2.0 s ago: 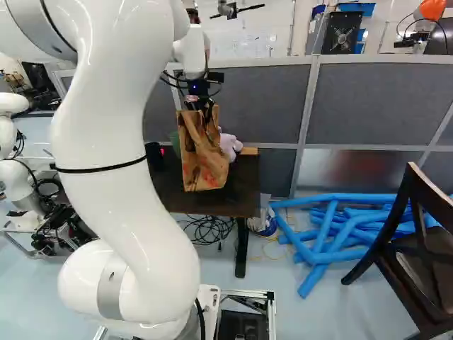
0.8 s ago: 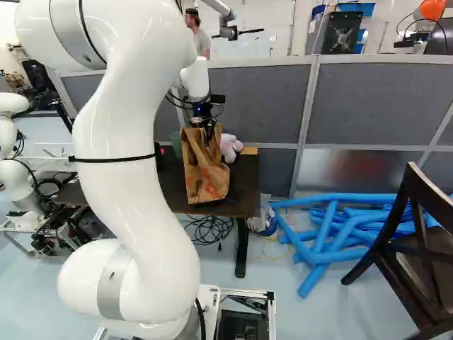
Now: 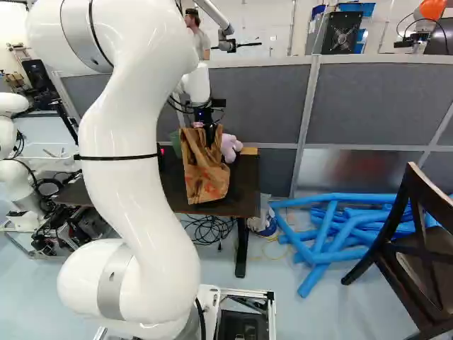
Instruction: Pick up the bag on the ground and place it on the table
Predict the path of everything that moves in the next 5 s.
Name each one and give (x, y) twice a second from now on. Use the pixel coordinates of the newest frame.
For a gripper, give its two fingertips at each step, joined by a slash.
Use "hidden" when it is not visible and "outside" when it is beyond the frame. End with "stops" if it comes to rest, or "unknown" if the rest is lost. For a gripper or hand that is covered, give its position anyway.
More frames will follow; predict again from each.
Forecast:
brown paper bag: (205, 166) (208, 169) (209, 169) (211, 169) (211, 169) (211, 169) (211, 169) (211, 169) (211, 169) (214, 161) (217, 152)
black gripper with orange fingertips: (207, 149)/(211, 148) (193, 150)/(225, 147) (190, 148)/(226, 145) (190, 141)/(224, 139) (188, 135)/(222, 133) (185, 131)/(220, 130) (181, 129)/(217, 128) (178, 128)/(215, 126) (175, 126)/(213, 124) stops

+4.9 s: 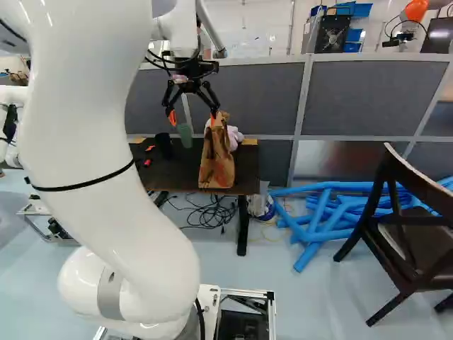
brown paper bag: (217, 154) (219, 147) (222, 141) stops
black gripper with orange fingertips: (174, 126)/(213, 124) (174, 126)/(213, 124) (174, 126)/(213, 124) (175, 127)/(213, 125) (175, 127)/(214, 126) (178, 131)/(215, 129) (181, 135)/(217, 134) (186, 141)/(221, 139) (190, 146)/(224, 145) (193, 150)/(227, 150) (195, 154)/(228, 153)

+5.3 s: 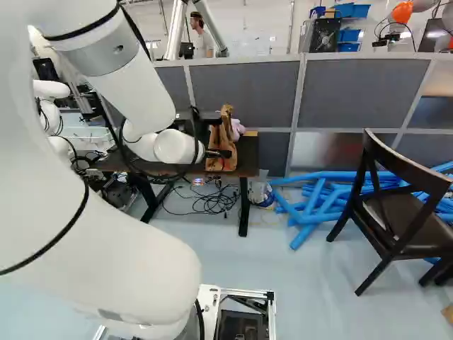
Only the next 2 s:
black gripper with orange fingertips: (196, 155)/(229, 155) (196, 158)/(229, 159) (196, 160)/(229, 161) (195, 162)/(228, 163) (195, 163)/(228, 164)

